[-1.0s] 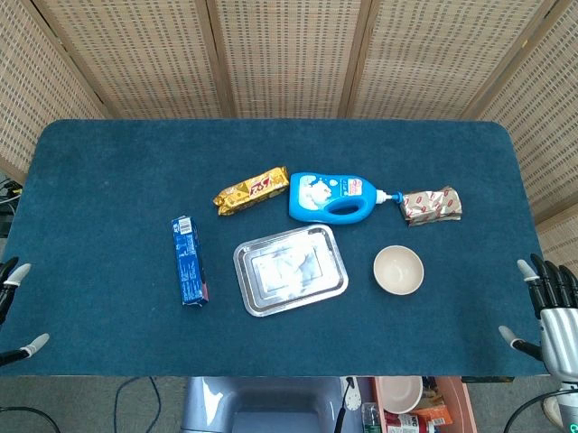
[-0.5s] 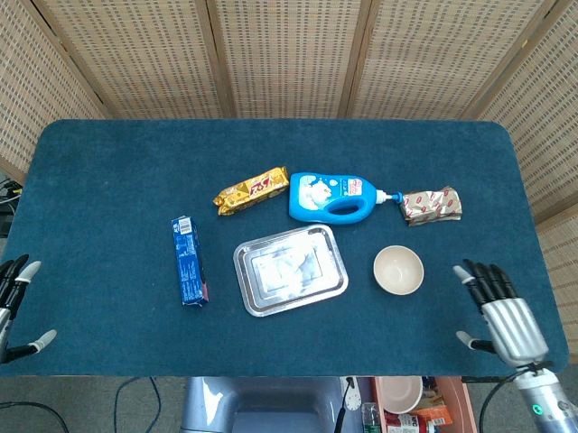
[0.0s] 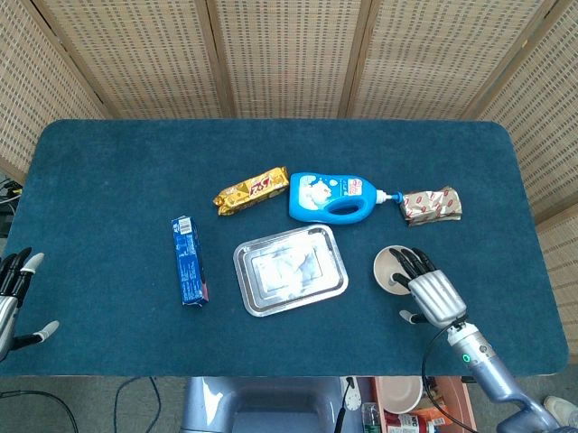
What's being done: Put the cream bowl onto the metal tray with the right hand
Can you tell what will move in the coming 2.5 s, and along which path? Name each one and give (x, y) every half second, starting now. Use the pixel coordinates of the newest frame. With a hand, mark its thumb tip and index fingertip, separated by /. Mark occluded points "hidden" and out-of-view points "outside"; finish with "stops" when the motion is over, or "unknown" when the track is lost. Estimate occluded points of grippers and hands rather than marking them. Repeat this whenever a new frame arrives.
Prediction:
cream bowl: (398, 270) (397, 268) (348, 252) (296, 257) (290, 262) (293, 264)
right robot hand: (402, 313)/(392, 282) (398, 294)/(395, 280) (358, 278)/(353, 265) (311, 279)/(303, 264) (312, 279)/(292, 248) (380, 287)/(361, 237)

